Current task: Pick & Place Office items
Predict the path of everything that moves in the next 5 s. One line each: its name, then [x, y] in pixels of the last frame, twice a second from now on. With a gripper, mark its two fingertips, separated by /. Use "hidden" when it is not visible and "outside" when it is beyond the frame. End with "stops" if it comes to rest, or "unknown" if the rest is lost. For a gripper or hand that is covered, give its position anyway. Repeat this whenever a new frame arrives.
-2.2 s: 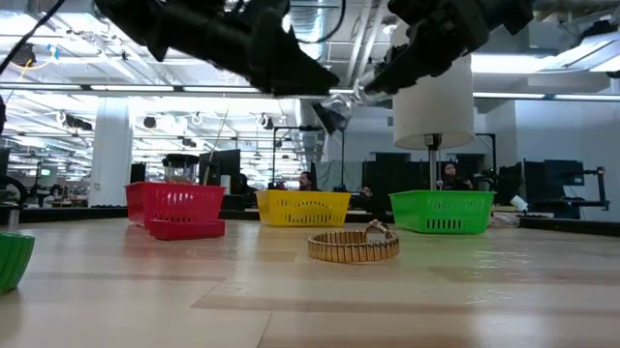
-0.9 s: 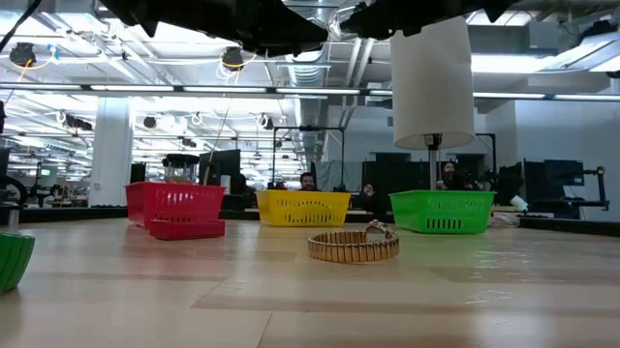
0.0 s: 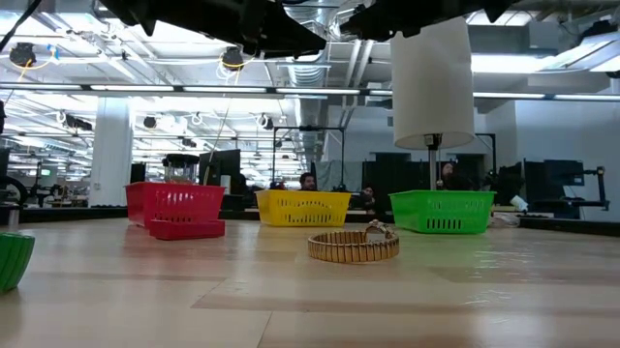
clear black-lidded jar with blue contents: [339, 23] [341, 24] [345, 25] [331, 74] [290, 142] [257, 141] [189, 142] [159, 174] stops
clear black-lidded jar with copper contents: [180, 176] [180, 176] [180, 176] [180, 176] [180, 176] [180, 176] [180, 176] [191, 176] stops
robot's left gripper: [318, 50]/[323, 46] [318, 50]/[323, 46] [318, 50]/[323, 46] [304, 86]/[309, 85] [268, 130]/[269, 132] [241, 127]/[242, 127] [174, 119]/[170, 113] [152, 154]/[149, 153] [156, 164]/[156, 165] [156, 166]/[157, 167] [178, 133]/[181, 127]
robot's right gripper: [350, 22]/[340, 30] [349, 23]/[340, 31] [351, 31]/[341, 39] [379, 80]/[369, 92] [398, 87]/[387, 102] [406, 81]/[391, 98] [405, 80]/[390, 98] [403, 79]/[388, 96] [402, 78]/[387, 95] [401, 77]/[386, 94] [383, 65]/[373, 83]

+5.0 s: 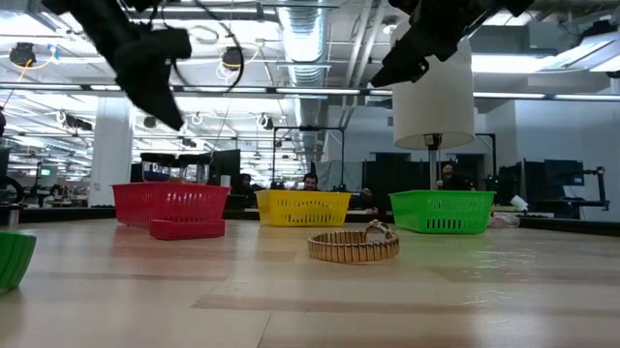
gold wristwatch: [354, 245] [354, 245] [354, 245] [348, 244] [329, 223] [303, 173] [278, 159] [270, 179] hidden hidden hidden
robot's left gripper: [178, 133]/[181, 127] [211, 90]/[209, 74] [209, 96]/[207, 82] [197, 123]/[195, 112] [237, 68]/[235, 53] [237, 61]/[236, 46] [237, 61]/[237, 45] [238, 71]/[239, 51] [240, 78]/[239, 57] [237, 71]/[235, 48] [237, 65]/[234, 41]
robot's right gripper: [383, 65]/[373, 83] [367, 102]/[354, 119] [331, 172]/[317, 185] [341, 251]/[326, 247] [326, 241]/[326, 241] [306, 166]/[306, 166] [281, 155]/[282, 154] [271, 187]/[272, 187] [278, 192]/[279, 191] [272, 186]/[277, 181] [283, 183]/[288, 176]

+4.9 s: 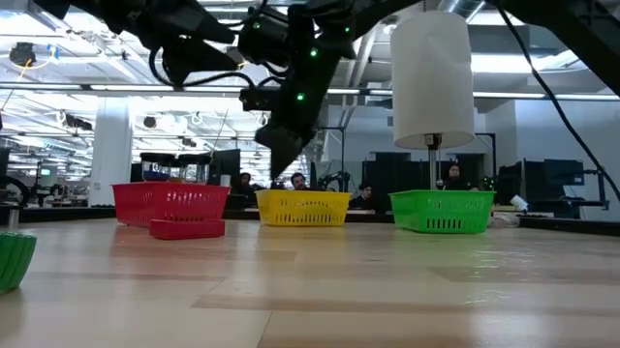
robot's left gripper: [237, 68]/[234, 45] [239, 53]/[233, 35] outside outside outside [275, 92]/[270, 70] [254, 91]/[260, 74] [187, 171]/[195, 158] [170, 191]/[181, 178] [167, 215]/[179, 204] [167, 232]/[180, 224]
robot's right gripper: [272, 178]/[278, 171] [343, 189]/[344, 180] [385, 135]/[387, 125] [454, 135]/[454, 126] [444, 111]/[437, 111] [438, 75]/[425, 82] [381, 57]/[381, 61] [329, 83]/[331, 86] [298, 95]/[299, 99] [298, 98]/[299, 103] [299, 101]/[299, 106]

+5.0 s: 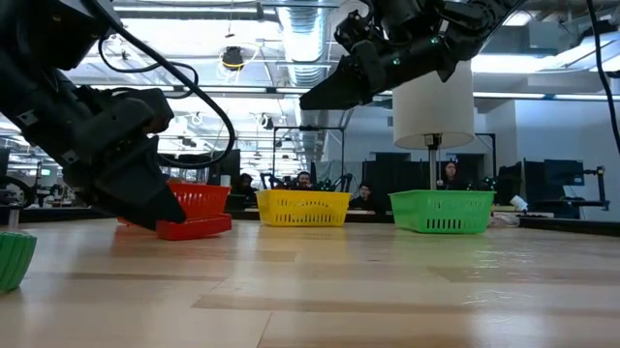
flat red case: [194, 227] [194, 228] [195, 228] [196, 229] [207, 210] [259, 133] [278, 105] [282, 103] [284, 94] stops
robot's left gripper: [167, 232]/[180, 224] [187, 210]/[194, 202] [181, 235]/[189, 228] [179, 243]/[183, 243] [195, 218]/[197, 214] [255, 139]/[254, 134] [272, 114]/[273, 108] [273, 108]/[275, 102] [275, 100]/[278, 93] [276, 96]/[279, 87] [276, 96]/[279, 87]
robot's right gripper: [299, 101]/[299, 106] [299, 101]/[299, 106] [302, 106]/[302, 111] [302, 106]/[302, 111] [350, 145]/[334, 149] [328, 108]/[317, 120] [310, 81]/[302, 97] [329, 115]/[320, 127] [297, 86]/[294, 103] [277, 92]/[276, 108] [280, 91]/[279, 103]

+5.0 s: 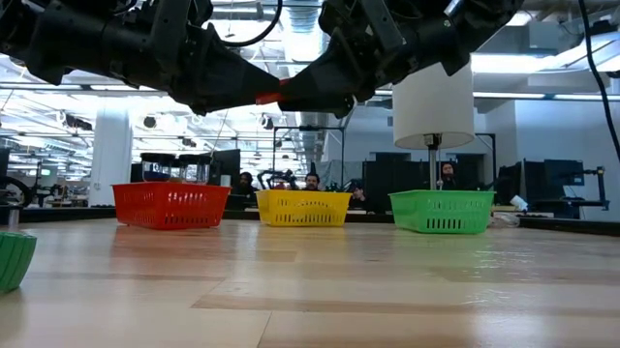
robot's right gripper: [280, 91]/[279, 103] [280, 89]/[279, 102] [281, 86]/[279, 104] [281, 86]/[279, 104] [281, 92]/[280, 110] [280, 93]/[280, 108] [280, 93]/[279, 106] [281, 93]/[280, 109] [288, 69]/[284, 86] [289, 78]/[287, 91] [289, 77]/[287, 90]

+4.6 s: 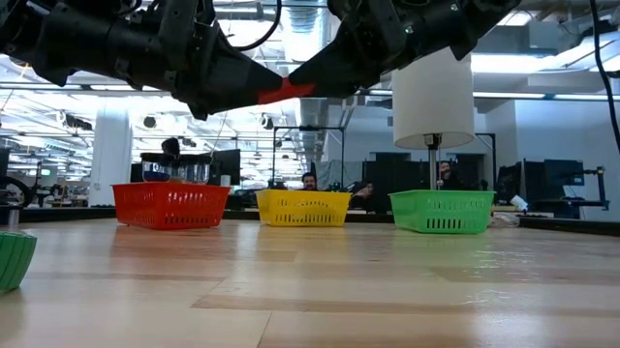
flat red case: [287, 90] [287, 88] [288, 87] [288, 86] [288, 86] [288, 85] [298, 106] [343, 143] [391, 159] hidden hidden
robot's left gripper: [277, 96]/[281, 84] [279, 94]/[283, 82] [279, 93]/[283, 81] [279, 90]/[284, 78] [280, 89]/[284, 77] stops
robot's right gripper: [290, 79]/[288, 91] [288, 75]/[286, 87] [288, 76]/[287, 87] [288, 77]/[287, 89] [287, 76]/[286, 87] [287, 76]/[286, 87] [291, 85]/[290, 96] [335, 140]/[337, 141] [421, 162]/[426, 156] [436, 168]/[438, 165] [427, 164]/[429, 162]

